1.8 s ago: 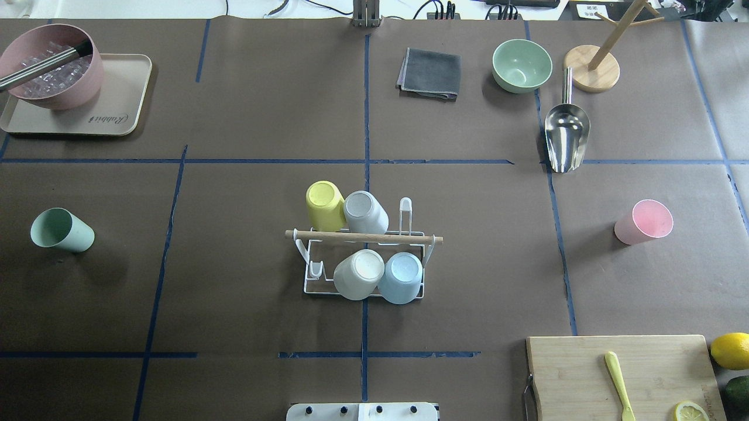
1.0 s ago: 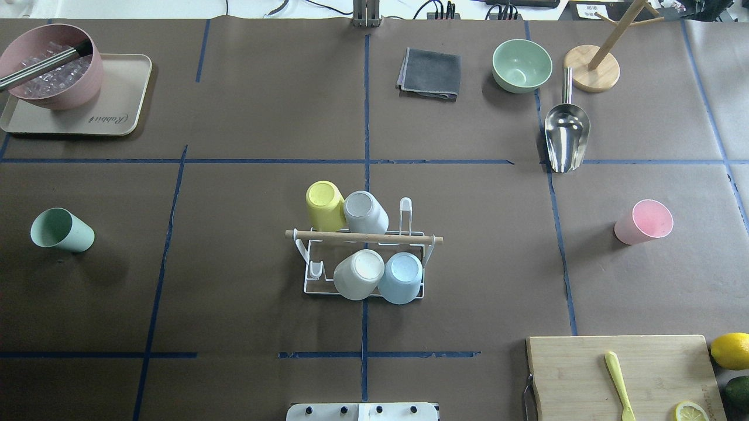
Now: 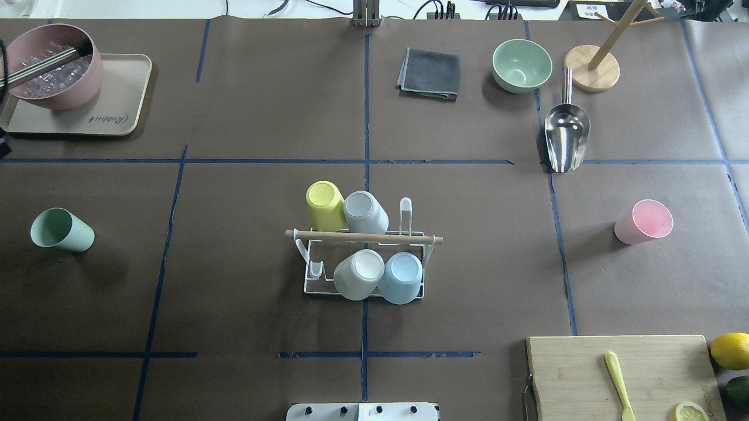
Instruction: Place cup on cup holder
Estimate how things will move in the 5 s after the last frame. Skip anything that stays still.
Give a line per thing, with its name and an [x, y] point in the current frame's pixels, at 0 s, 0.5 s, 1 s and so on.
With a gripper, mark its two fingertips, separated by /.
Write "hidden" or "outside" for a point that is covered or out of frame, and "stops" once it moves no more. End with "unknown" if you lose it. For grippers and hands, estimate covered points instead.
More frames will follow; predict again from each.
mint green cup: [62, 230] [62, 230] [62, 230] [62, 230] [62, 230] [62, 231] [61, 233] [59, 235] [58, 238] [56, 238] [62, 211]
robot's left gripper: outside/[3, 155] [41, 169]/[75, 190] [58, 174]/[93, 190] [57, 181]/[93, 195] [50, 199]/[88, 212] [39, 210]/[81, 221] [40, 228]/[82, 239] [36, 235]/[80, 245] [34, 243]/[77, 253] [39, 247]/[71, 255] [40, 220]/[71, 228]
robot's right gripper: outside [704, 148]/[747, 145] [650, 159]/[692, 160] [621, 182]/[663, 184] [617, 200]/[659, 202] [617, 212]/[659, 214] [619, 216]/[661, 218] [618, 218]/[660, 220] [617, 226]/[658, 228] [613, 231]/[653, 234] [616, 236]/[646, 238]

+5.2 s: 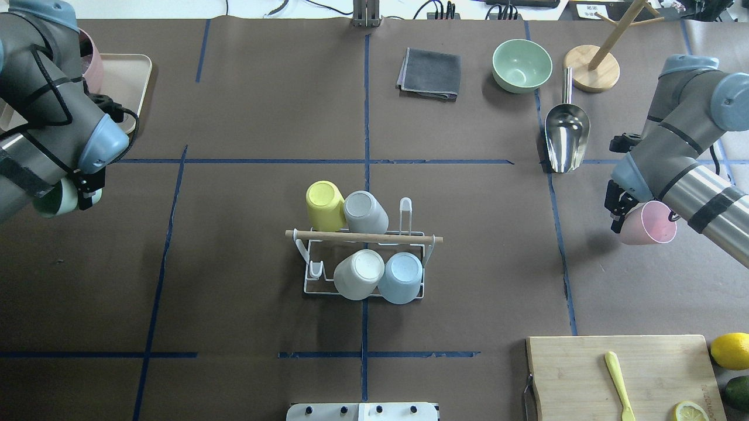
mint green cup: [66, 194] [97, 158] [128, 130] [174, 98] [221, 112] [274, 153] [287, 197] [299, 242] [309, 256] [316, 261] [315, 262]
pink cup: [647, 223] [657, 189] [651, 167] [621, 147] [600, 126] [570, 103] [534, 95] [497, 88] [438, 104] [401, 129] [389, 162]
robot's left gripper: [54, 198]/[84, 208] [91, 154]/[118, 170] [123, 125]/[143, 146] [172, 94]/[191, 118] [240, 113]/[255, 139] [286, 149]/[295, 182] [323, 207]/[332, 247] [317, 236]/[324, 278] [322, 236]/[330, 277] [328, 242]/[336, 281] [325, 243]/[334, 281]
robot's right gripper: [616, 233]/[646, 234] [623, 195]/[653, 195] [611, 173]/[638, 169] [586, 153]/[608, 145] [565, 133]/[580, 118] [545, 109]/[557, 89] [523, 82]/[535, 59] [464, 85]/[479, 61] [410, 102]/[426, 79] [379, 139]/[396, 109] [364, 181]/[380, 148]

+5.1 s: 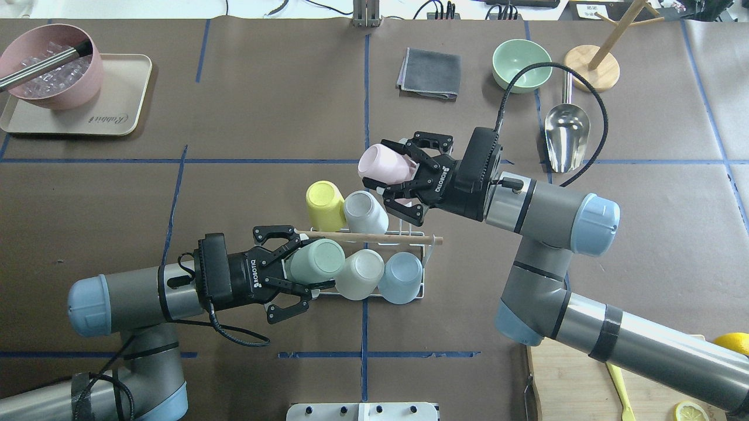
mint green cup: [315, 262] [316, 269] [317, 276] stops
pink cup: [387, 167] [392, 180] [396, 192] [402, 205] [407, 218] stops
robot's left gripper: [324, 242]/[333, 281] [311, 234]/[323, 288] [308, 224]/[321, 281] [283, 164]/[306, 222] [242, 87]/[277, 140] [176, 84]/[218, 128] [133, 121]/[175, 160] [70, 148]/[114, 178] outside/[31, 172] outside outside
robot's right gripper: [362, 186]/[378, 153] [370, 199]/[385, 167] [374, 204]/[388, 171] [375, 215]/[389, 182] [384, 220]/[403, 174] [394, 169]/[414, 124] [402, 131]/[425, 89] [430, 118]/[456, 81] [481, 110]/[512, 81] [515, 119]/[551, 96] [542, 135]/[578, 116]

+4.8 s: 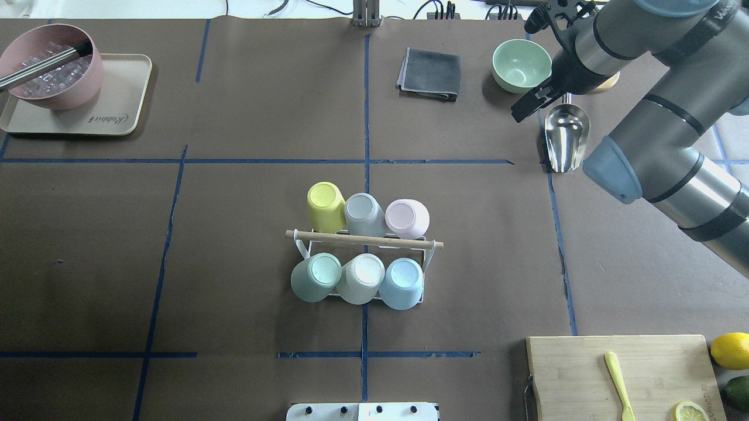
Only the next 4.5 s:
robot's right gripper: [526, 129]/[562, 109] [587, 144]/[625, 130] [688, 164]/[731, 161] outside outside outside outside stops

